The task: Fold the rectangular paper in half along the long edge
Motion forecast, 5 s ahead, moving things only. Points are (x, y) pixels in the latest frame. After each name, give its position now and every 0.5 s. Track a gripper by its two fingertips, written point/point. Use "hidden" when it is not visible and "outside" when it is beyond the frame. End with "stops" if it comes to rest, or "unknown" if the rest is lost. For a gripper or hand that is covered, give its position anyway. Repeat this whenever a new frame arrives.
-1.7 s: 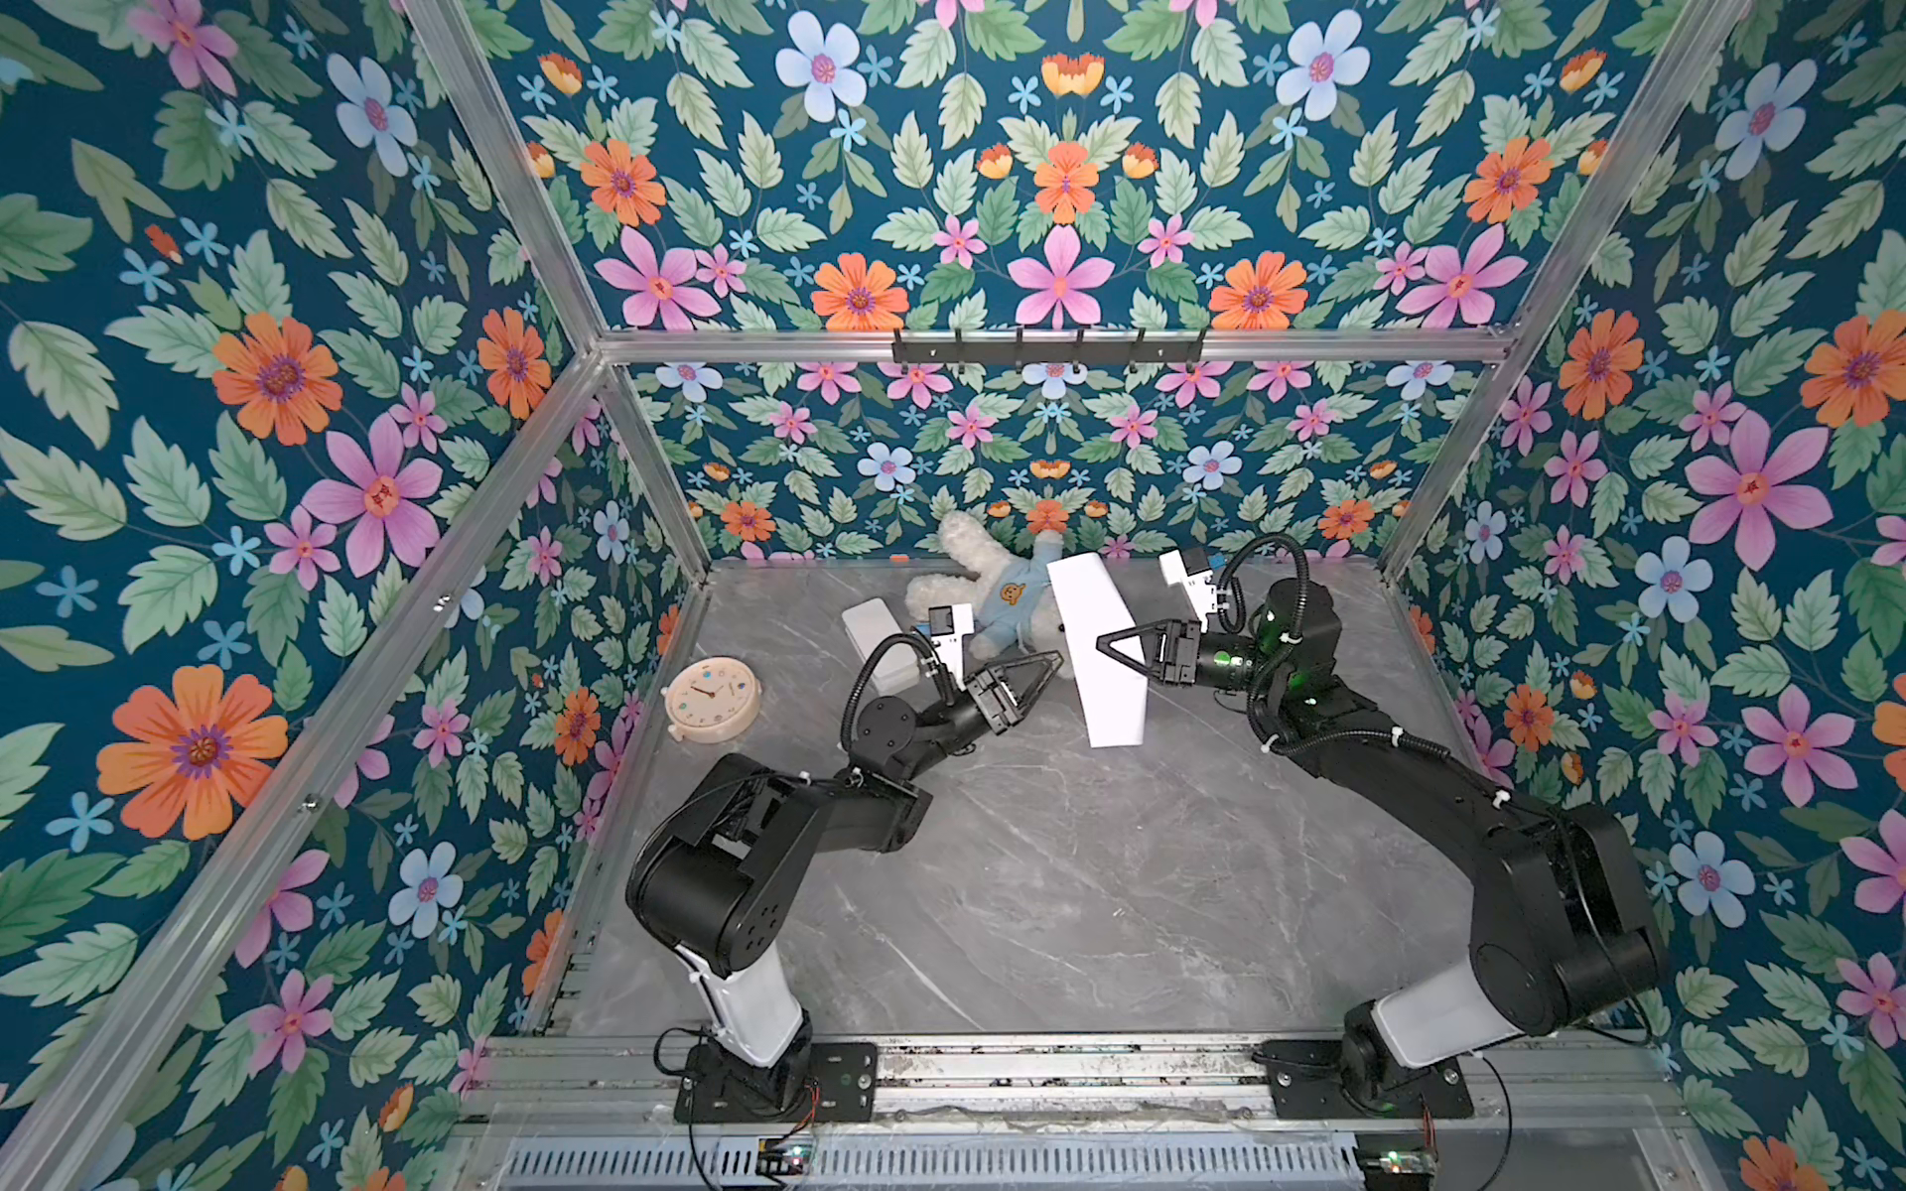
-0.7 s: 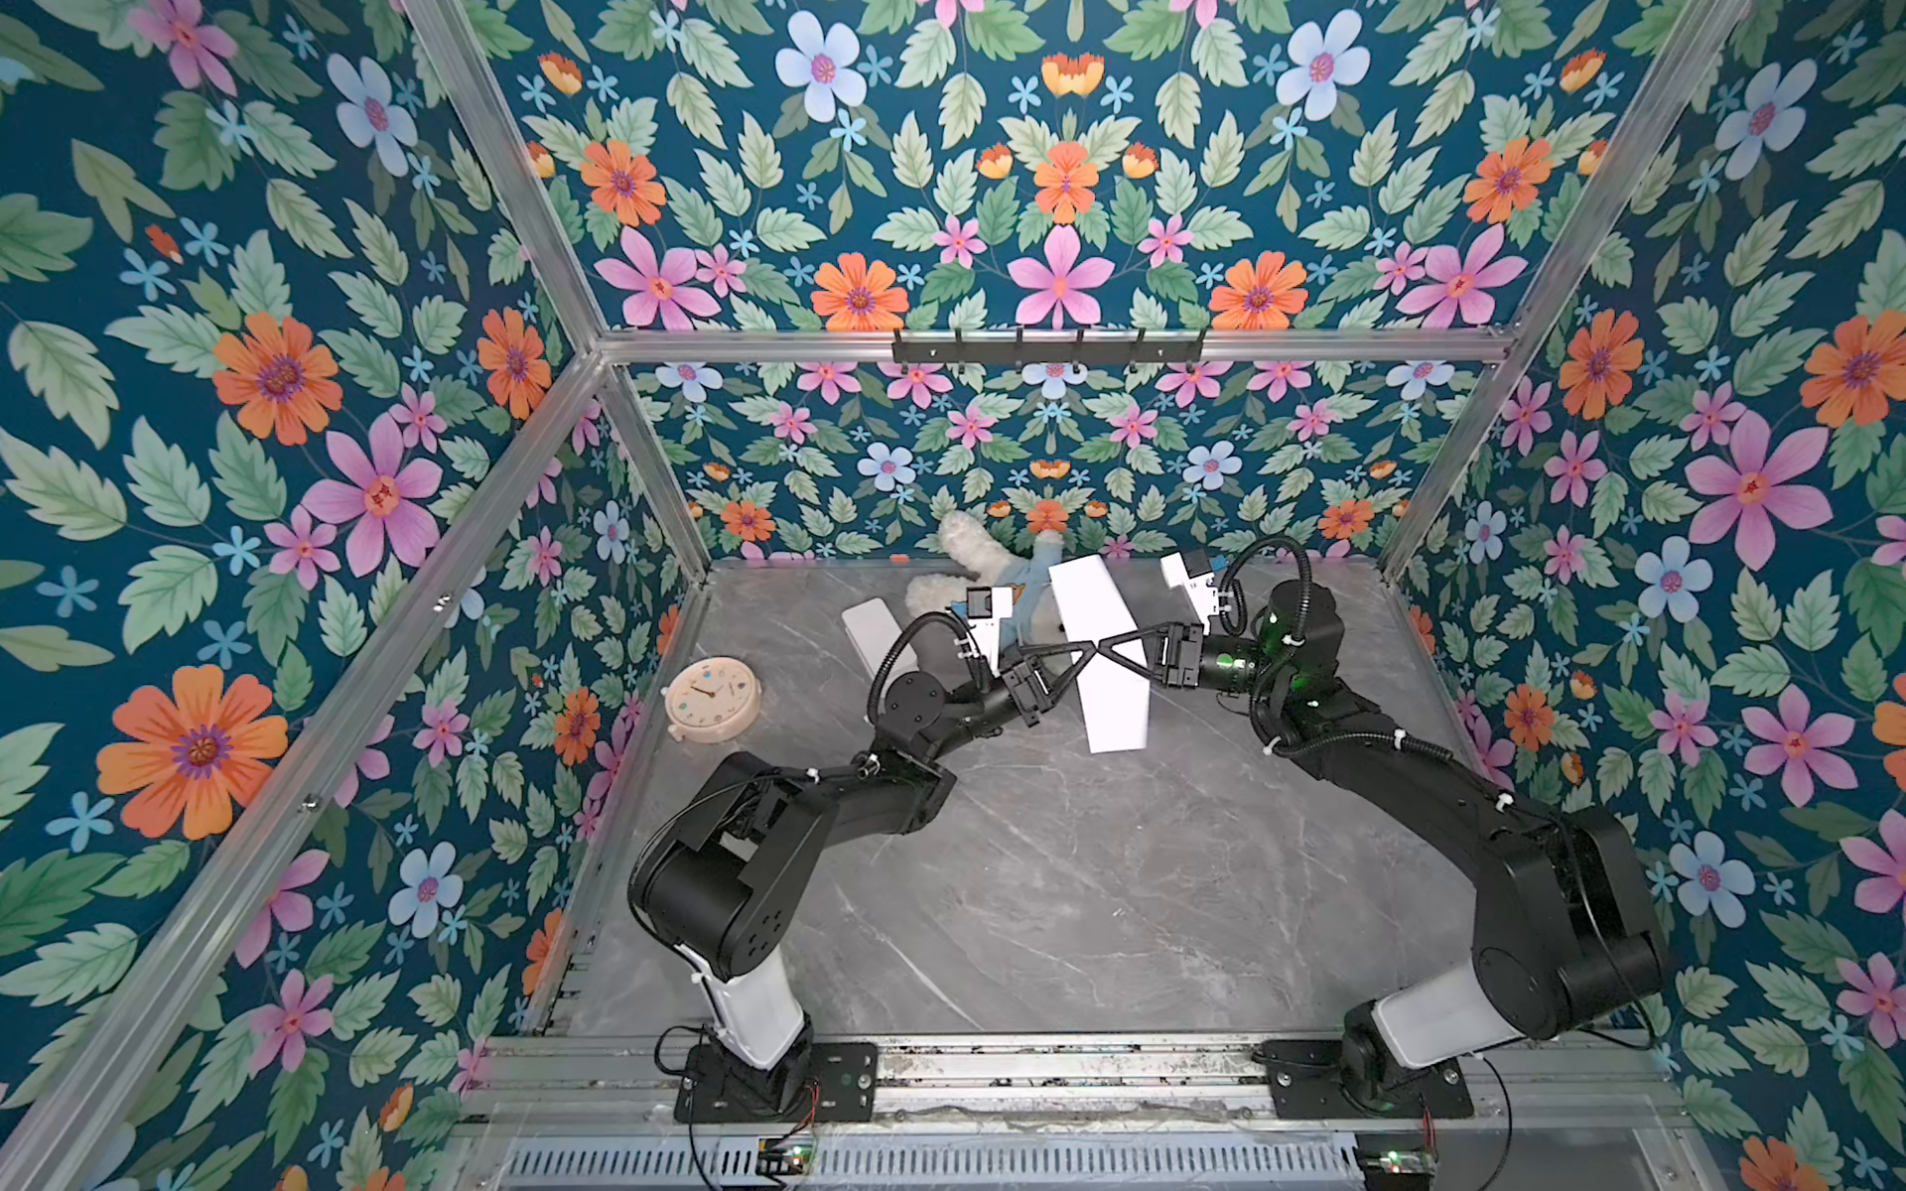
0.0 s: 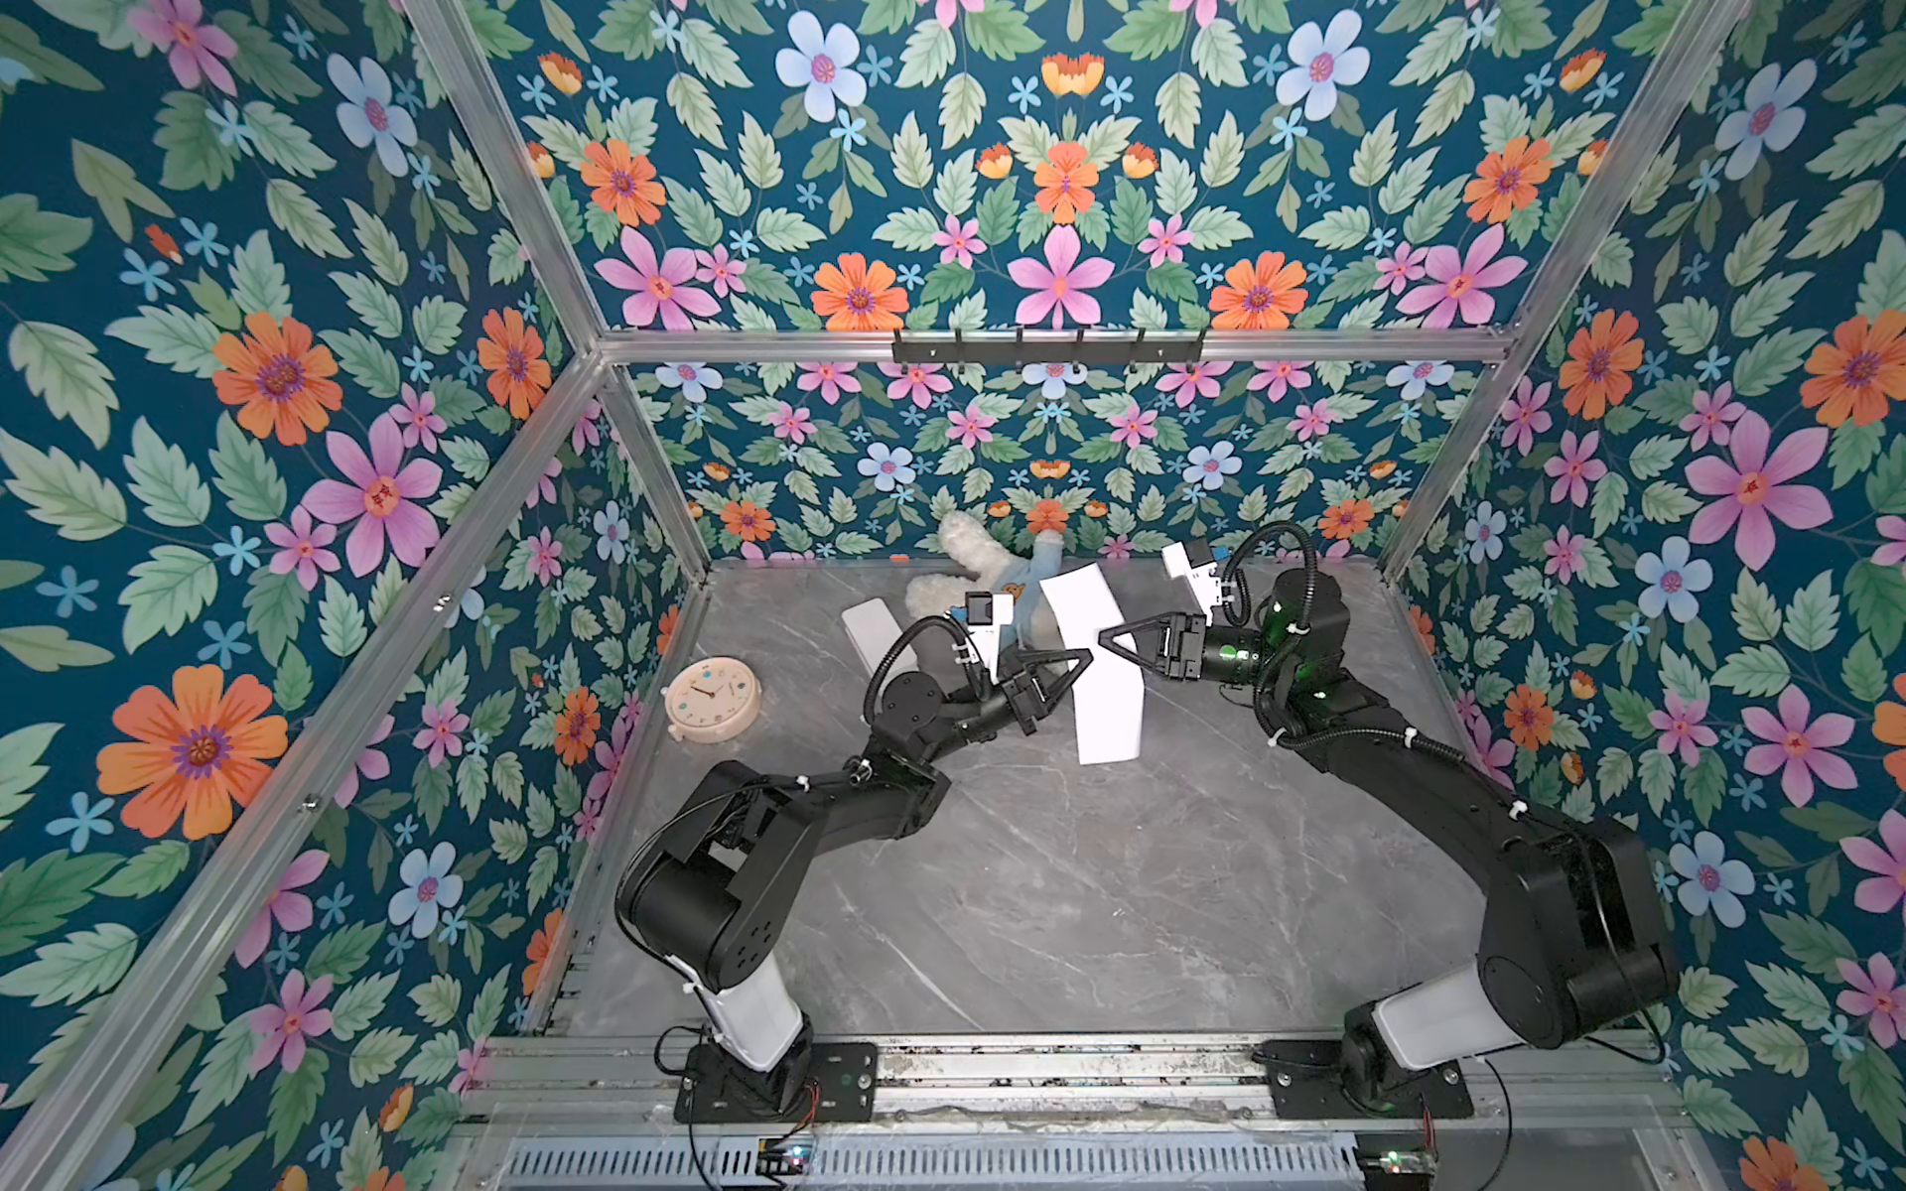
white rectangular paper: (1099, 664) (1099, 674) (1101, 688) (1102, 696) (1102, 689) (1098, 671) (1088, 647) (1080, 638) stops
robot's left gripper: (1091, 656)/(1091, 656) (1092, 663)/(1092, 663) (1092, 679)/(1092, 680) (1091, 689)/(1091, 689) (1093, 686)/(1093, 686) (1087, 666)/(1087, 666) (1072, 642)/(1072, 642) (1068, 635)/(1068, 635) stops

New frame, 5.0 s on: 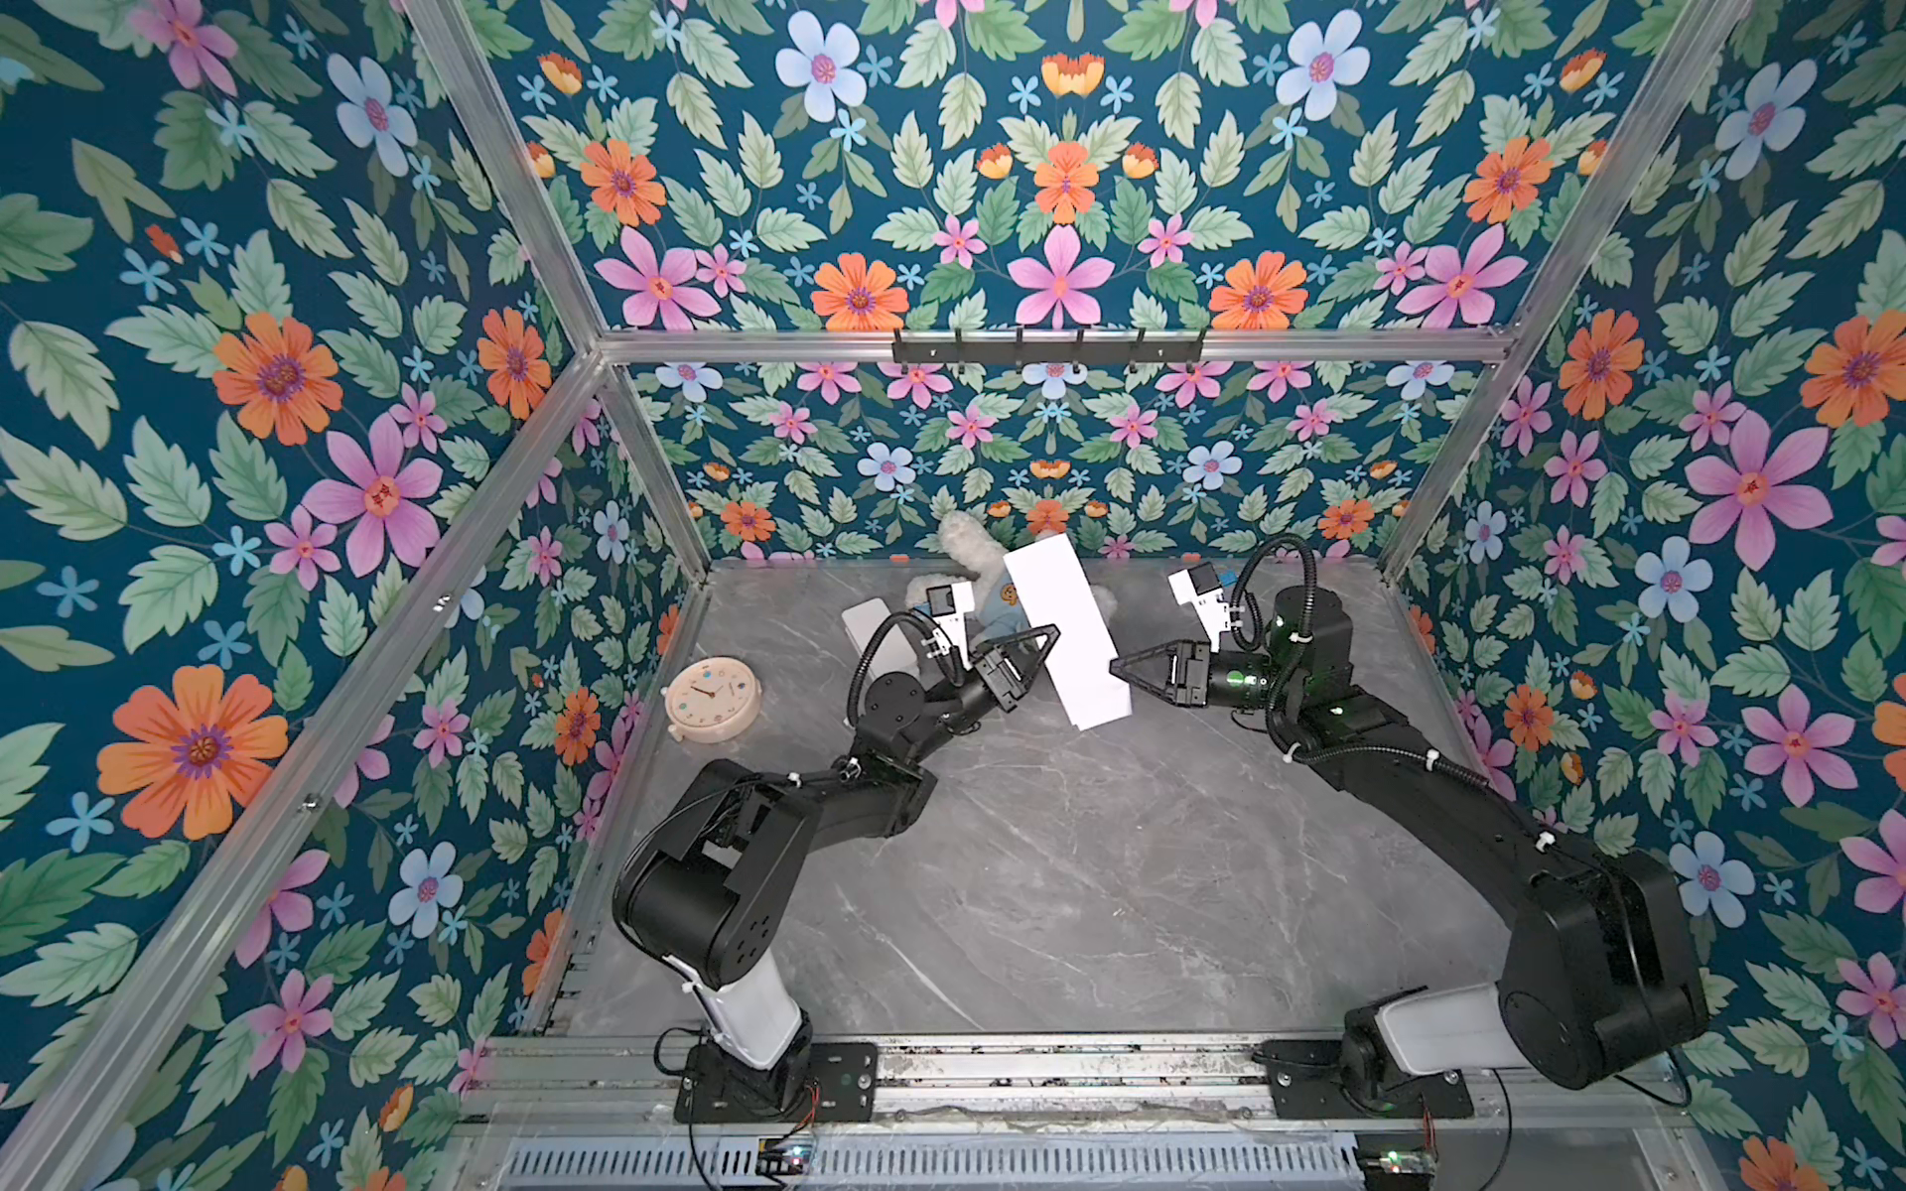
white rectangular paper: (1069, 631) (1066, 628) (1061, 626) (1060, 625) (1063, 635) (1070, 644) (1078, 658) (1076, 740) (1075, 779) stops
robot's left gripper: (1055, 628)/(1055, 628) (1052, 623)/(1053, 623) (1047, 619)/(1047, 619) (1046, 618)/(1046, 618) (1047, 628)/(1048, 628) (1049, 633)/(1049, 633) (1022, 646)/(1038, 646) (989, 666)/(1036, 667) (1036, 703)/(1073, 705) (1070, 708)/(1087, 708) (1076, 734)/(1076, 734)
robot's right gripper: (1112, 664)/(1114, 665) (1112, 668)/(1113, 668) (1115, 679)/(1116, 679) (1119, 685)/(1120, 685) (1108, 654)/(1122, 657) (1103, 664)/(1104, 665) (1109, 675)/(1109, 675) (1104, 751)/(1104, 751) (1101, 796)/(1102, 797) (1113, 785)/(1128, 789) (1090, 770)/(1094, 771)

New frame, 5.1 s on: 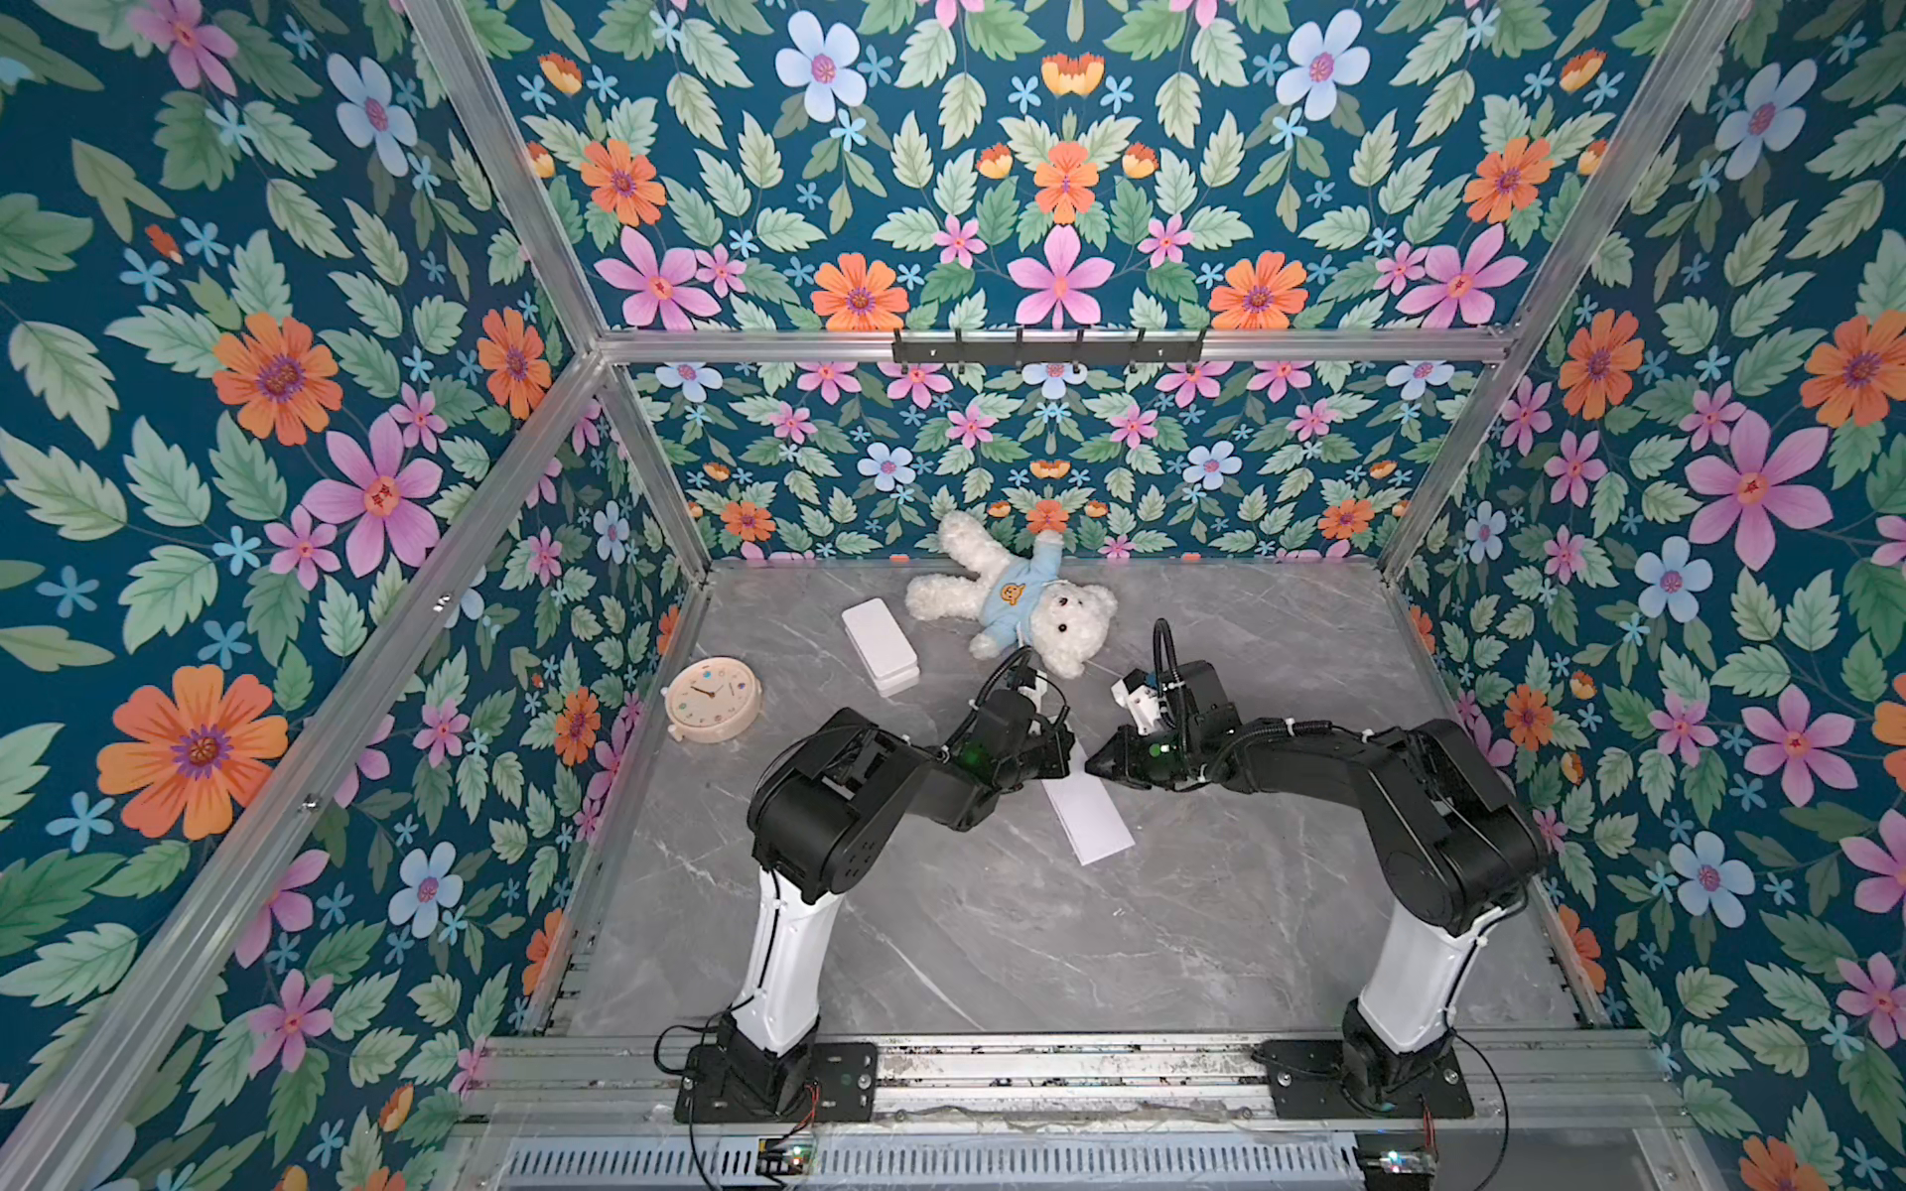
white rectangular paper: (1078, 795) (1084, 810) (1094, 836) (1094, 843) (1095, 845) (1099, 846) (1107, 848) (1108, 846) (1108, 846) (1102, 838) (1101, 832)
robot's left gripper: (1074, 738)/(1074, 738) (1069, 736)/(1069, 736) (1064, 732)/(1064, 732) (1072, 722)/(1088, 723) (1110, 773)/(1110, 773) (1087, 762)/(1087, 762) (1083, 762)/(1083, 762) (1092, 762)/(1101, 763) (1090, 792)/(1090, 792) (1074, 781)/(1075, 781) (1073, 779)/(1073, 779)
robot's right gripper: (1087, 767)/(1090, 768) (1088, 778)/(1089, 779) (1106, 825)/(1108, 825) (1103, 820)/(1104, 821) (1105, 819)/(1106, 820) (1111, 819)/(1113, 820) (1115, 824)/(1116, 825) (1112, 819)/(1113, 820) (1112, 817)/(1113, 817) (1119, 826)/(1124, 830) (1171, 865)/(1171, 865)

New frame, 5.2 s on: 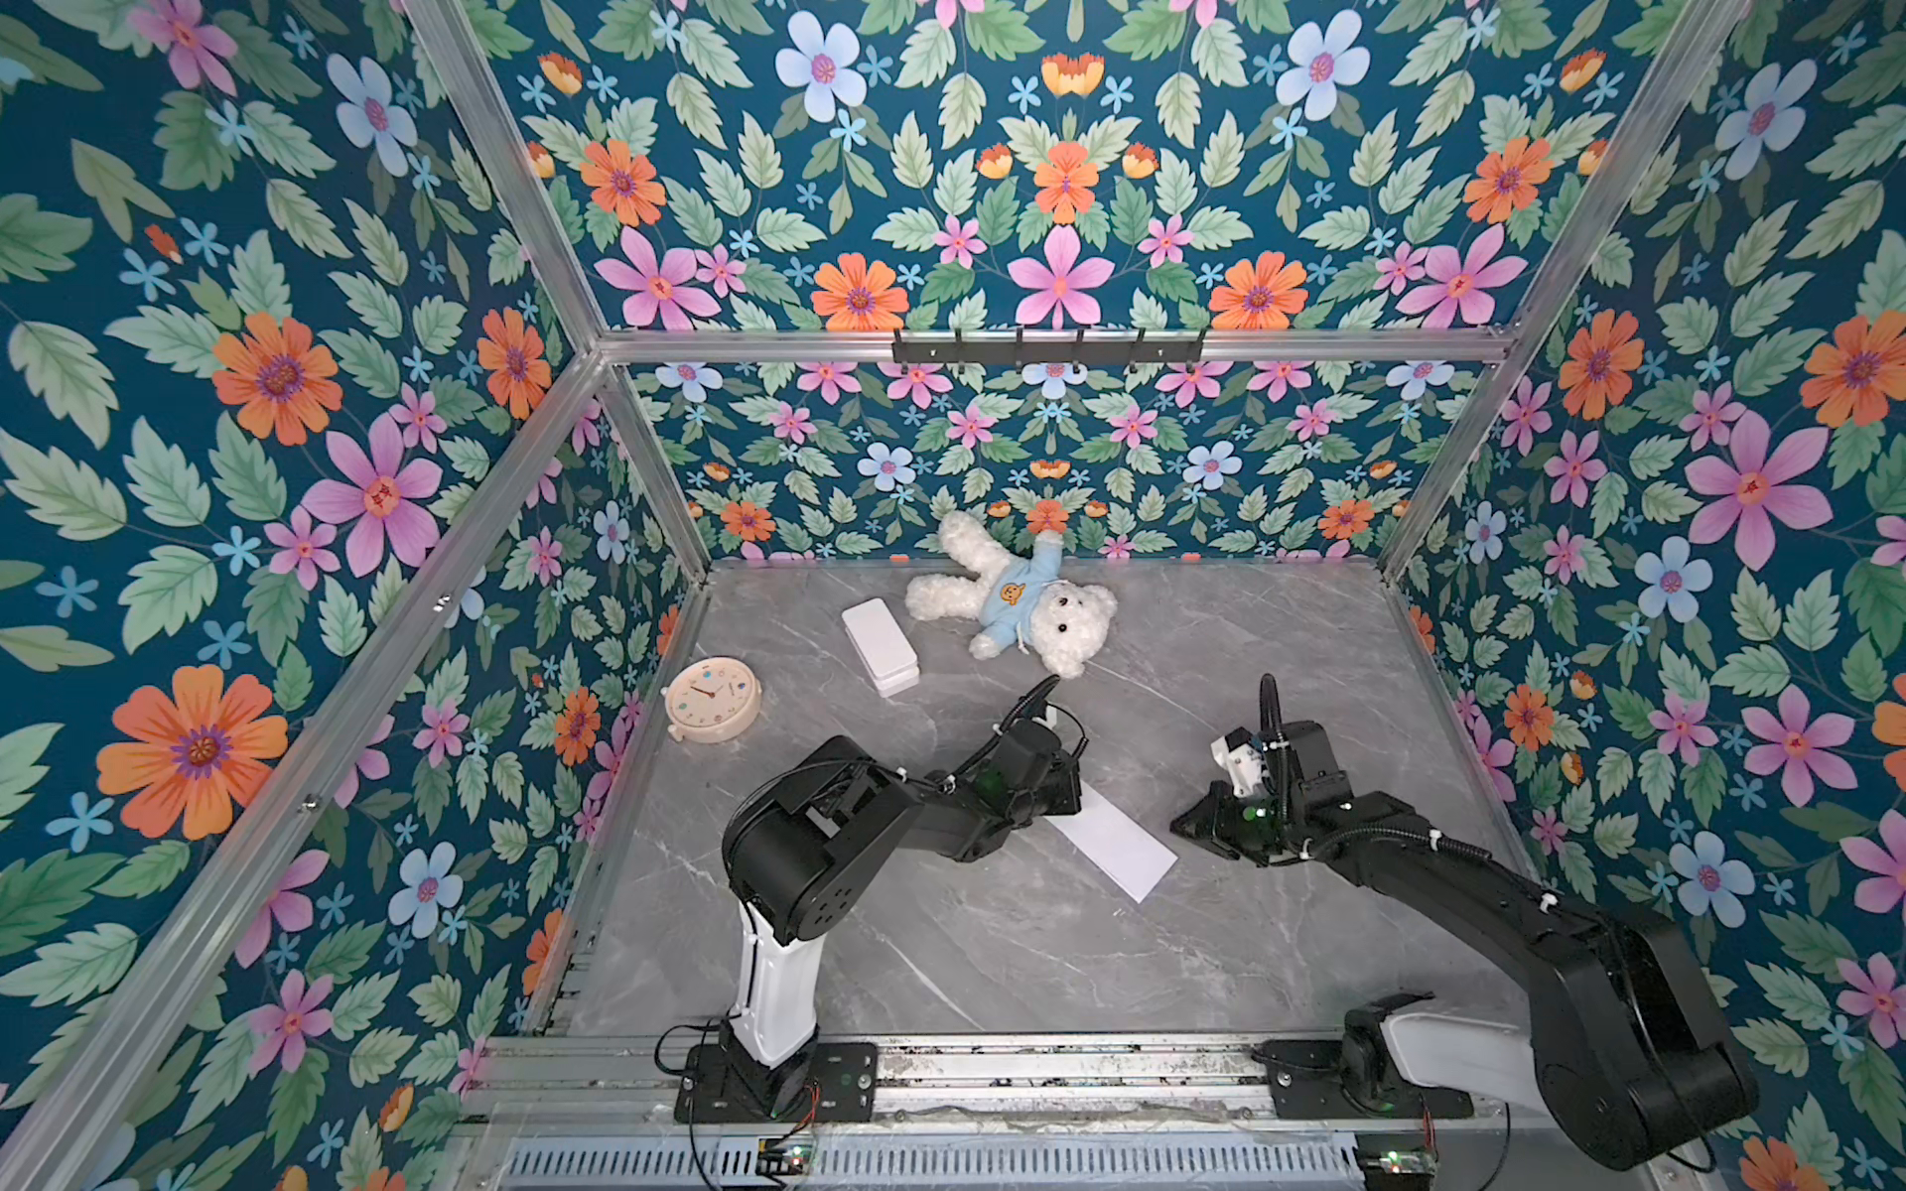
robot's left gripper: (1073, 778)/(1074, 778) (1072, 777)/(1072, 777) (1072, 777)/(1072, 777) (1070, 776)/(1070, 776) (1069, 775)/(1070, 775) (1069, 774)/(1069, 774) (1051, 758)/(1056, 758) (1007, 735)/(1015, 734) (948, 722)/(999, 722) (800, 711)/(876, 707) (747, 750)/(822, 742)
robot's right gripper: (1170, 829)/(1171, 829) (1104, 778)/(1105, 778) (1111, 815)/(1112, 815) (1165, 854)/(1165, 854) (1157, 822)/(1159, 823) (1127, 835)/(1128, 835) (1124, 843)/(1125, 843) (1128, 840)/(1128, 840) (1120, 773)/(1152, 782) (1236, 709)/(1307, 720) (1295, 725)/(1369, 741)

